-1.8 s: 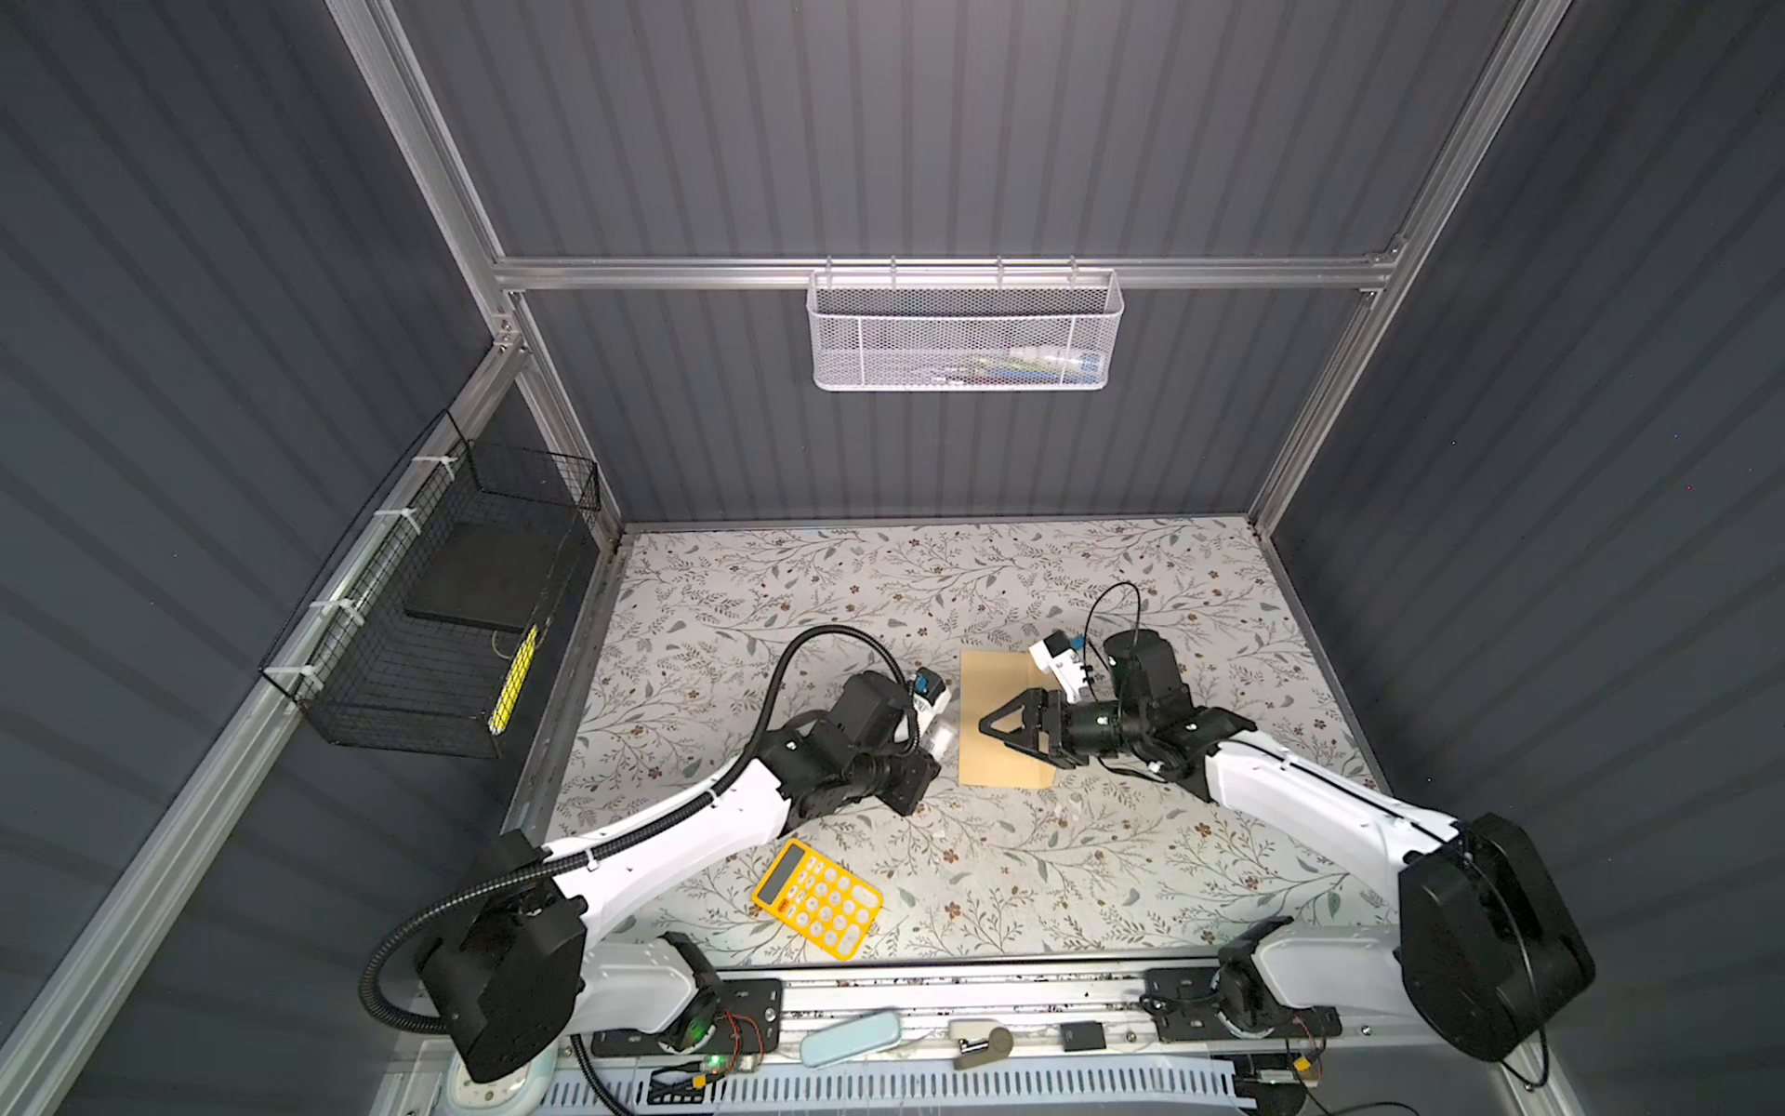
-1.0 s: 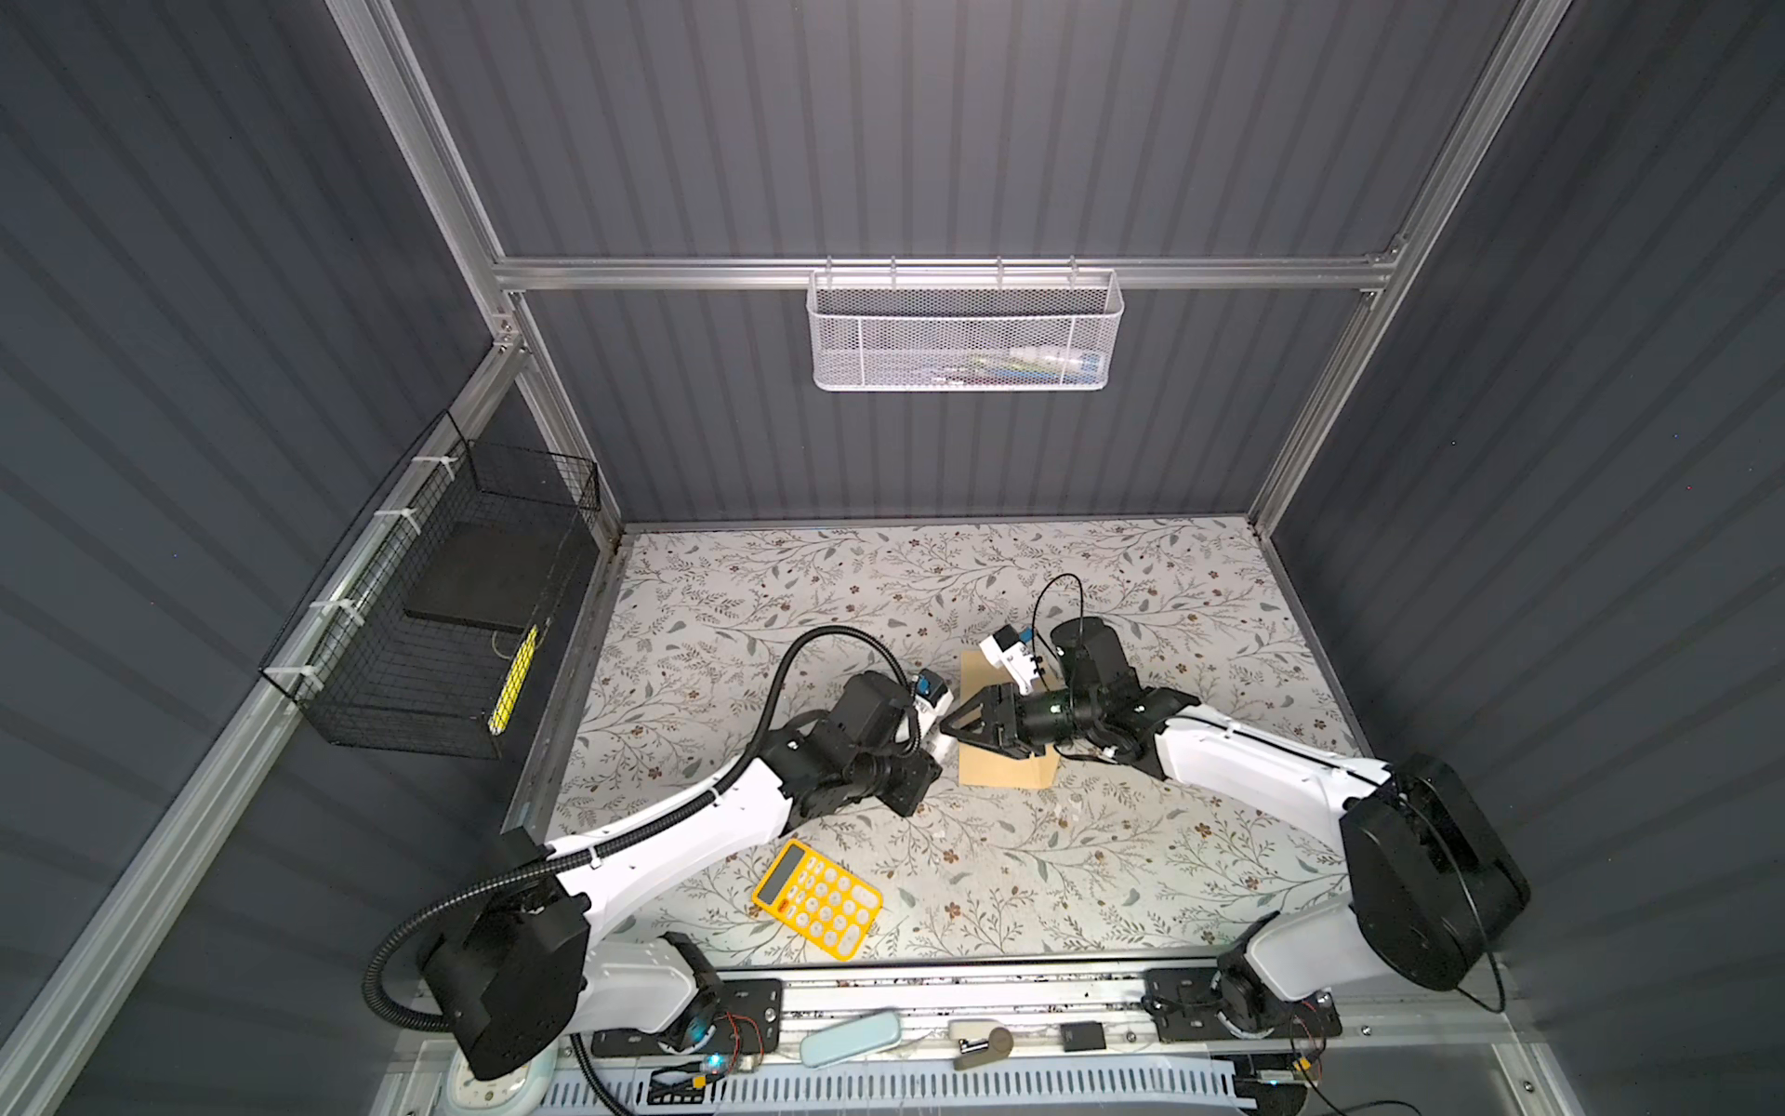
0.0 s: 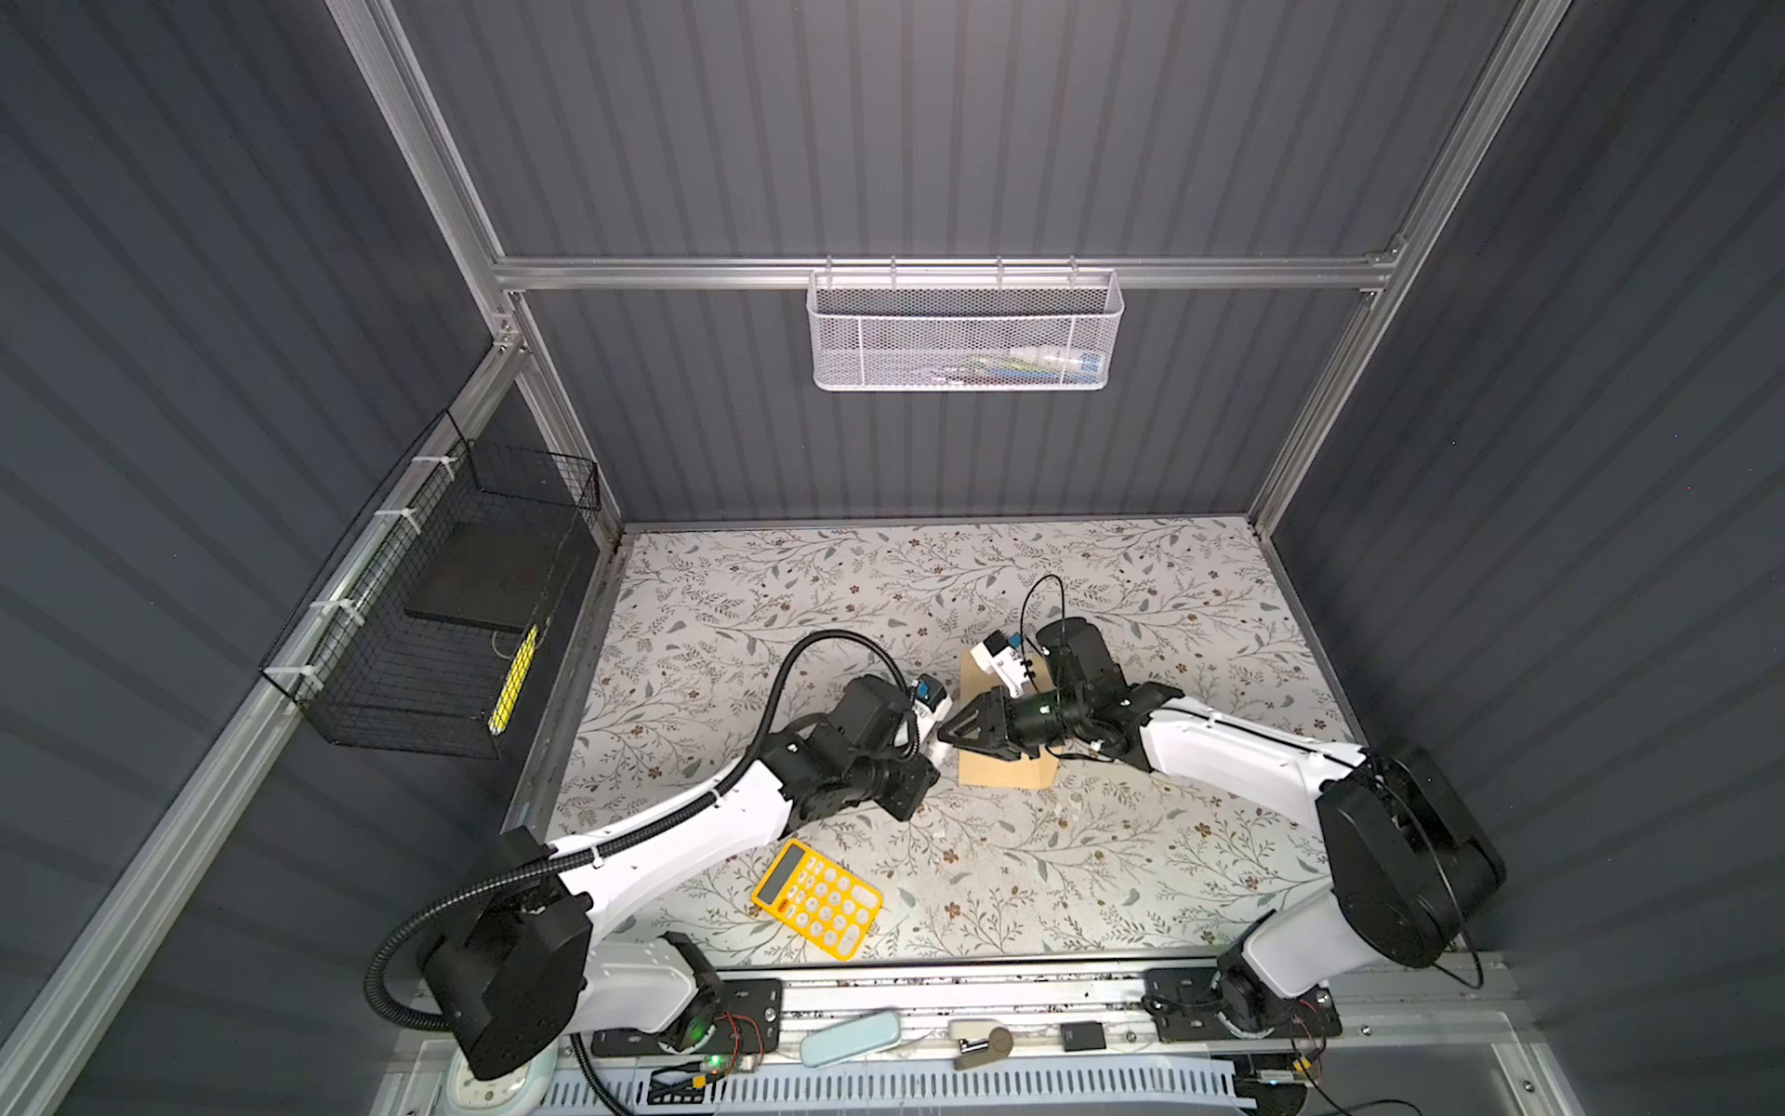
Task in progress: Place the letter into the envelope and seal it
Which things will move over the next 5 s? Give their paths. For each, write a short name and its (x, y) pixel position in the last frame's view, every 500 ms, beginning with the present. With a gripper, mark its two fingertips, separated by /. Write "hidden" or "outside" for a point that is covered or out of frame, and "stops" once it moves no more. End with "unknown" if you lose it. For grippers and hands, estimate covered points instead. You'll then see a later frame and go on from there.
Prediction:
white glue stick: (943, 745) (944, 747) (945, 750) (942, 760) (940, 722) (949, 694) (959, 670) (962, 664) (965, 647) stops
robot's left gripper: (924, 770)/(937, 779) (927, 772)/(939, 781) (931, 772)/(943, 782) (923, 785)/(935, 794) (930, 744)/(944, 747) (956, 698)/(969, 696) (964, 679)/(974, 674) (965, 670)/(975, 665) (971, 654)/(979, 648) stops
robot's right gripper: (937, 733)/(945, 737) (941, 733)/(949, 736) (951, 727)/(959, 730) (984, 695)/(992, 699) (1066, 696)/(1080, 698) (1119, 720)/(1135, 724) (1117, 734)/(1138, 742) (1106, 726)/(1142, 740) (1048, 676)/(1091, 675) (985, 732)/(1023, 684) (970, 711)/(1010, 663)

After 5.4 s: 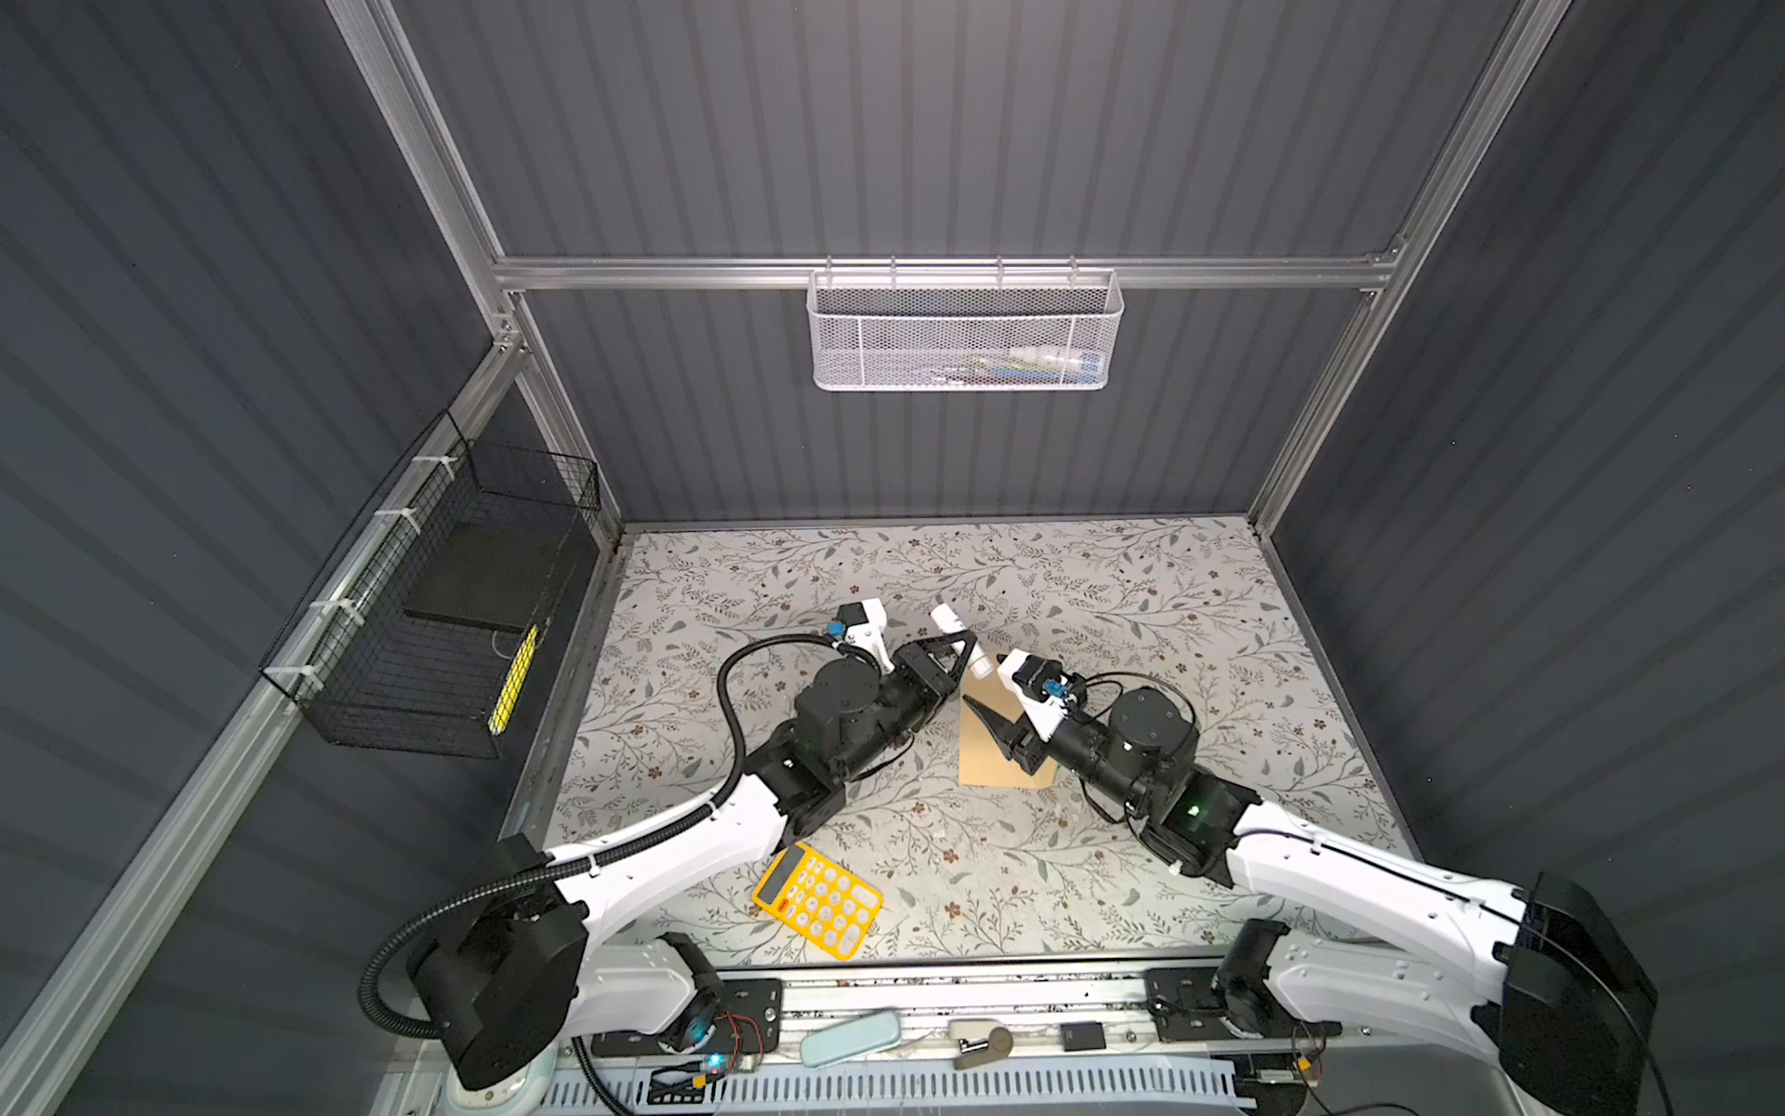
robot's right gripper: (963, 693)/(994, 656) (961, 682)/(985, 654) (962, 674)/(980, 654) (966, 670)/(979, 656) (966, 674)/(978, 661) (976, 663)/(985, 656) (977, 652)/(981, 654) (980, 651)/(981, 657) (994, 647)/(996, 655) (992, 655)/(994, 662) (989, 662)/(991, 669)

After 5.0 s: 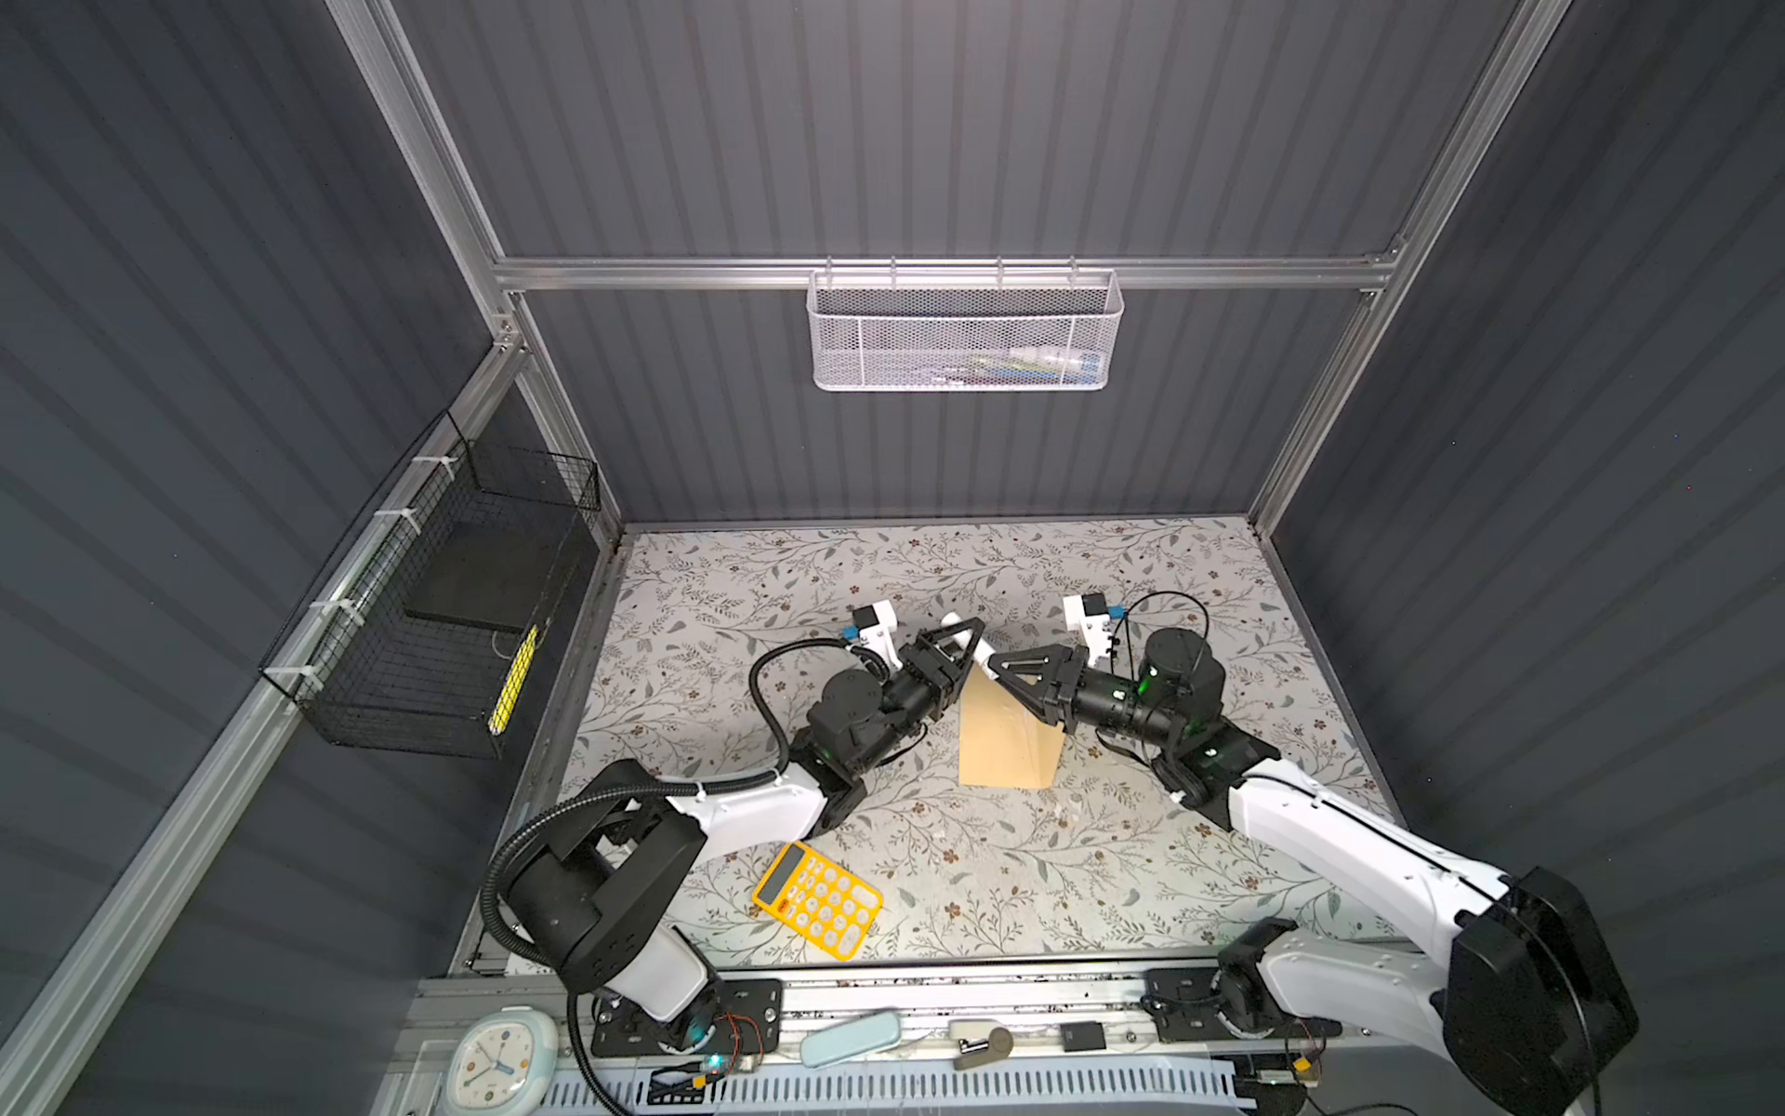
white glue stick: (973, 644) (973, 644) (962, 649) (952, 655) (951, 656) (951, 656) (951, 656) (948, 655) (943, 650) (938, 645) (935, 632)
robot's left gripper: (978, 639)/(982, 624) (982, 633)/(983, 624) (963, 632)/(964, 622) (955, 646)/(958, 635) (956, 643)/(959, 633) (956, 642)/(959, 631) (955, 644)/(958, 633) (953, 645)/(956, 634) (948, 643)/(951, 631) (946, 638)/(949, 627) (943, 626)/(945, 615)
robot's right gripper: (989, 662)/(991, 669) (987, 662)/(994, 673) (1022, 673)/(1042, 657) (995, 719)/(1044, 651) (966, 708)/(995, 654) (961, 689)/(977, 657) (955, 689)/(969, 661) (955, 683)/(966, 661) (954, 677)/(963, 659) (953, 671)/(962, 654) (950, 658)/(961, 644)

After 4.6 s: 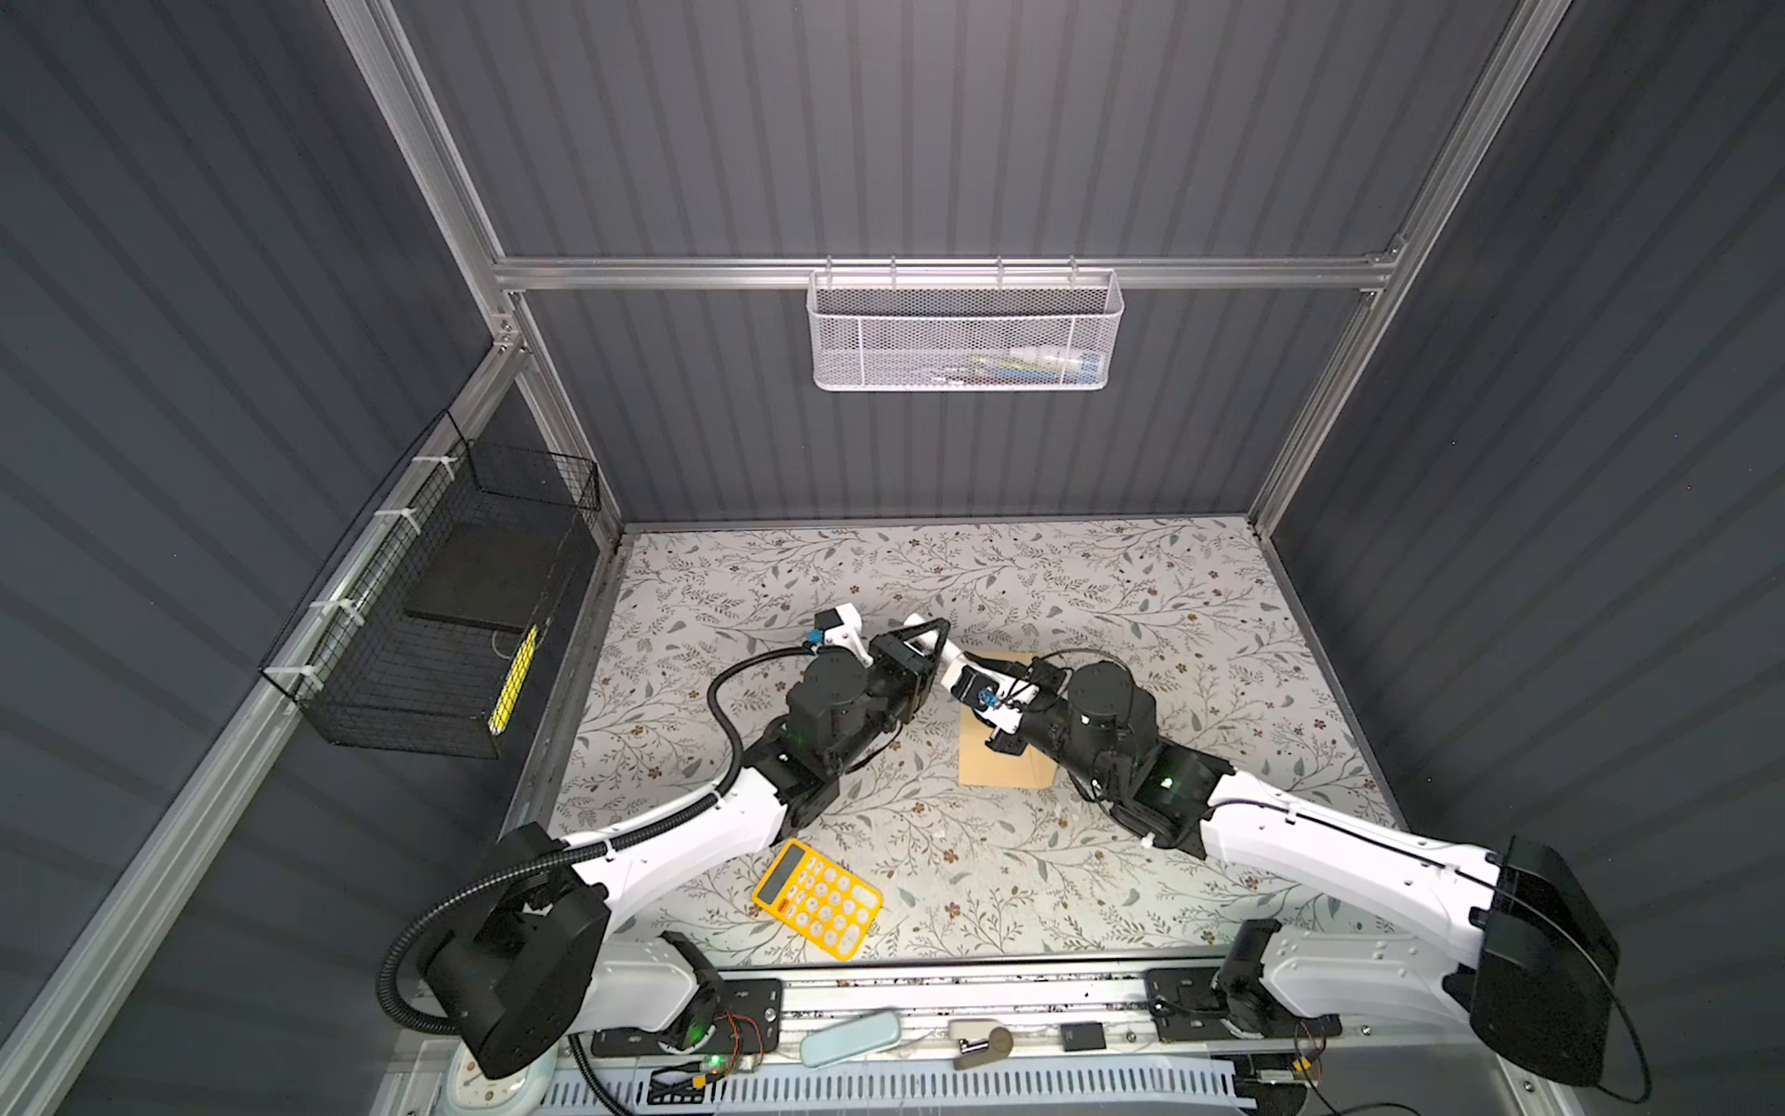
white glue stick: (937, 644) (934, 631) (932, 617) (922, 612) (920, 616) (934, 626) (943, 634) stops
robot's left gripper: (946, 637)/(949, 626) (943, 624)/(945, 613) (942, 611)/(943, 601) (931, 600)/(931, 591) (926, 602)/(926, 593) (937, 614)/(939, 605) (948, 621)/(950, 612) stops
robot's right gripper: (952, 670)/(962, 653) (950, 656)/(961, 642) (953, 640)/(963, 634) (950, 624)/(954, 628) (949, 623)/(949, 632) (985, 607)/(993, 629) (1018, 663)/(1074, 617) (985, 707)/(1025, 642) (957, 673)/(973, 640) (962, 655)/(975, 636) (968, 661)/(979, 645)

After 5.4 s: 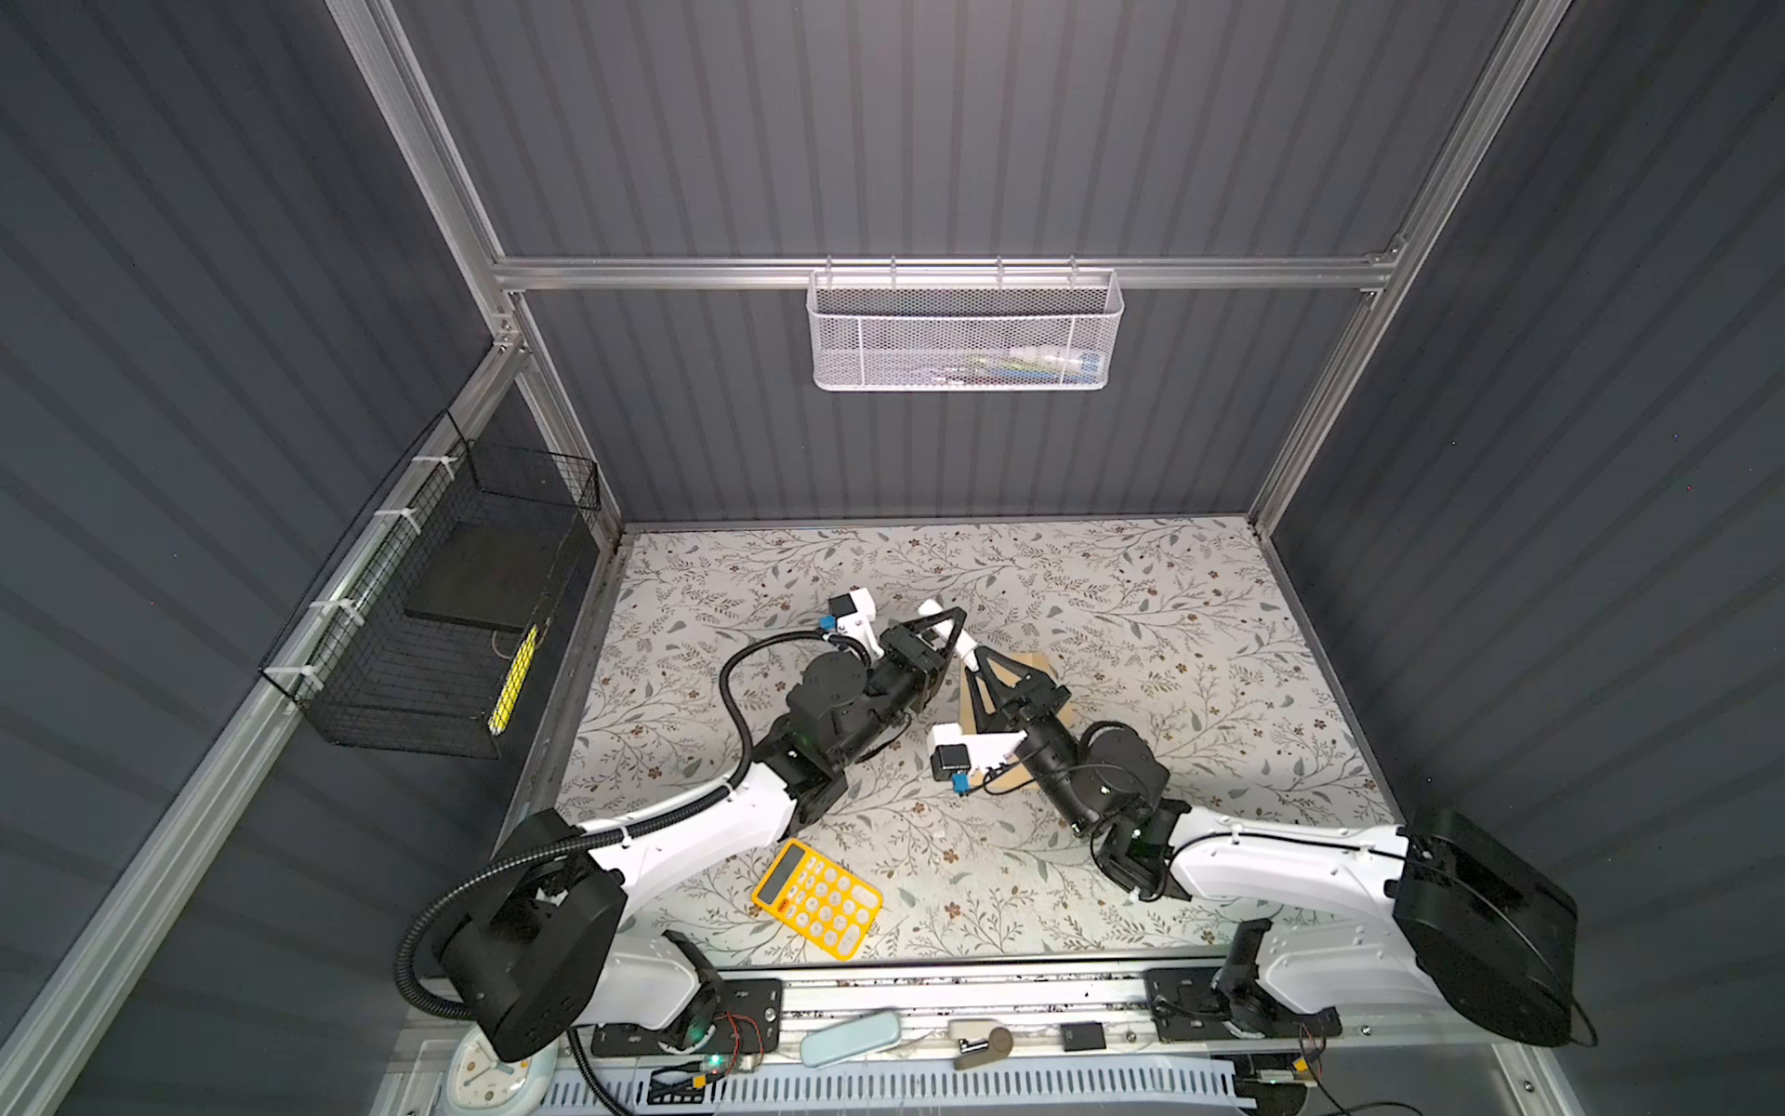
white glue stick: (951, 633) (951, 633) (951, 636) (952, 636) (954, 636) (950, 629) (945, 622) (937, 614) stops
robot's left gripper: (961, 624)/(963, 614) (961, 626)/(963, 615) (960, 628)/(963, 618) (961, 627)/(963, 617) (962, 627)/(964, 617) (960, 621)/(962, 611) (952, 613)/(954, 603) (945, 600)/(946, 591) stops
robot's right gripper: (967, 663)/(976, 647) (967, 662)/(974, 651) (967, 663)/(973, 653) (969, 667)/(979, 653) (967, 667)/(979, 653) (962, 659)/(976, 648) (960, 650)/(971, 643) (962, 635)/(969, 635) (960, 622)/(963, 631) stops

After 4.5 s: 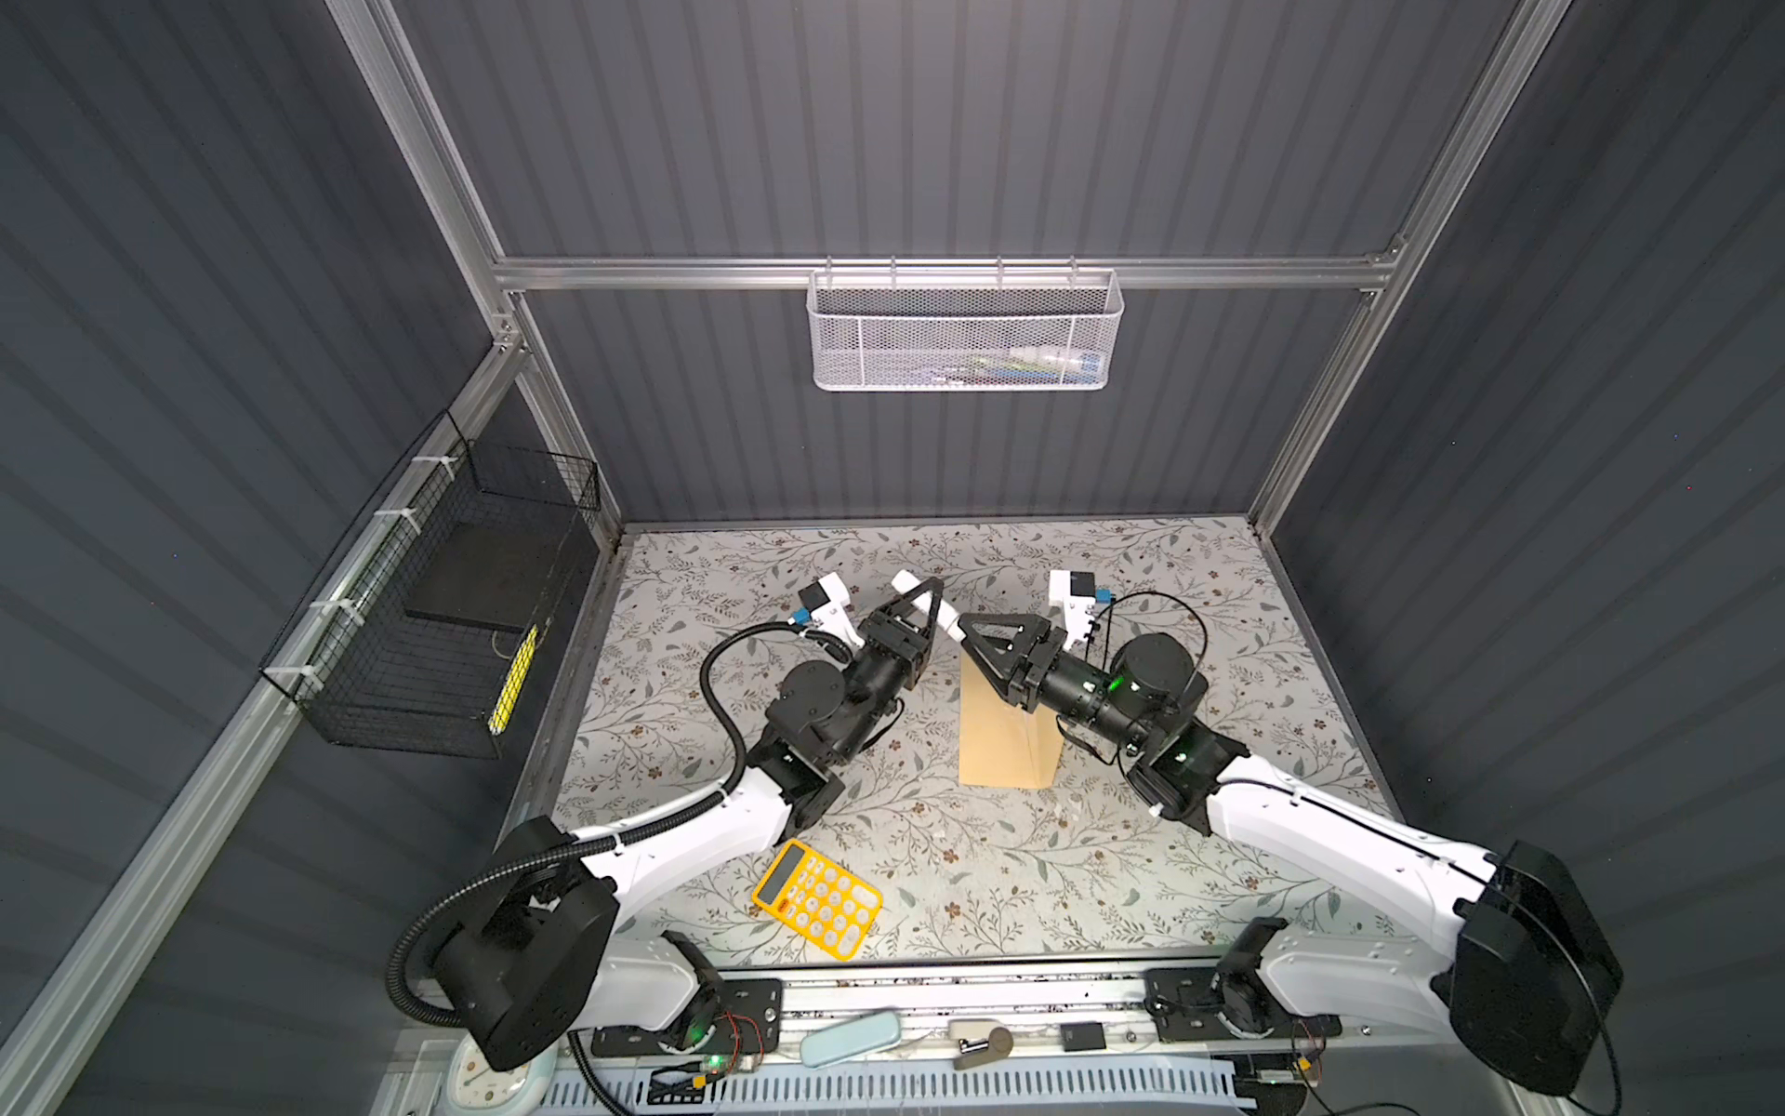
white glue stick: (929, 605) (929, 605) (929, 605) (943, 611) (960, 618) (997, 625) (1020, 682) (1016, 715) stops
robot's left gripper: (939, 592)/(940, 584) (939, 592)/(940, 584) (940, 595)/(941, 586) (939, 595)/(940, 587) (933, 618)/(939, 589) (849, 625)/(888, 600) (935, 628)/(980, 696) (993, 677)/(1005, 757) (1011, 696)/(1018, 753) (1019, 711)/(1022, 741) (1022, 712)/(1025, 732)
robot's right gripper: (961, 618)/(962, 635) (949, 625)/(950, 640) (948, 626)/(949, 635) (948, 624)/(949, 630) (958, 630)/(961, 636) (1014, 641)/(1020, 647) (1037, 690)/(1047, 693) (1038, 722)/(1049, 725) stops

